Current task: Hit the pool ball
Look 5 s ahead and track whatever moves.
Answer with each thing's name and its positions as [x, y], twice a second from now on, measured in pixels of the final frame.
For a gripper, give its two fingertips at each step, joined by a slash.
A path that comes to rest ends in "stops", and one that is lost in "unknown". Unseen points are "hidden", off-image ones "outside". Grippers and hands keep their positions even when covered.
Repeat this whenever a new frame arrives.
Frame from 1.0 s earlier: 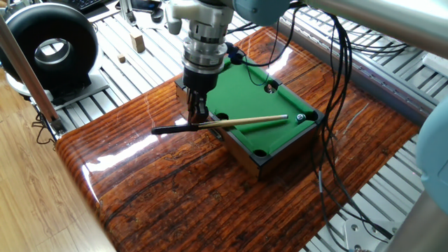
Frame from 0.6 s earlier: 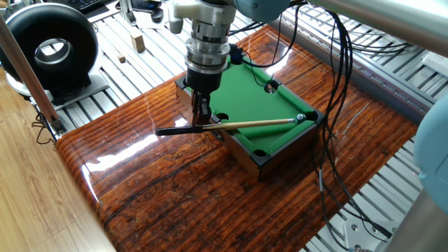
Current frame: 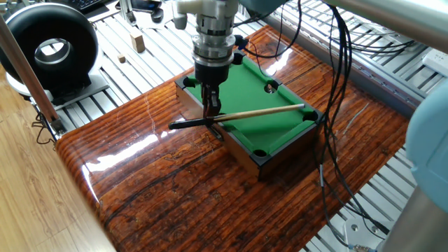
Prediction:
wooden cue with black handle: [236, 116] [232, 111] [225, 97] [218, 77] [211, 78] [206, 83] [209, 85] [209, 87] stops
gripper: [207, 122]/[207, 121] [203, 117]/[203, 117] [194, 94]/[194, 94] [189, 72]/[189, 71] [185, 69]/[185, 68] [179, 73]/[179, 72] [180, 76]/[182, 74] [179, 79]/[184, 73] [178, 80]/[185, 72] [176, 79]/[184, 70] [181, 67]/[182, 67]

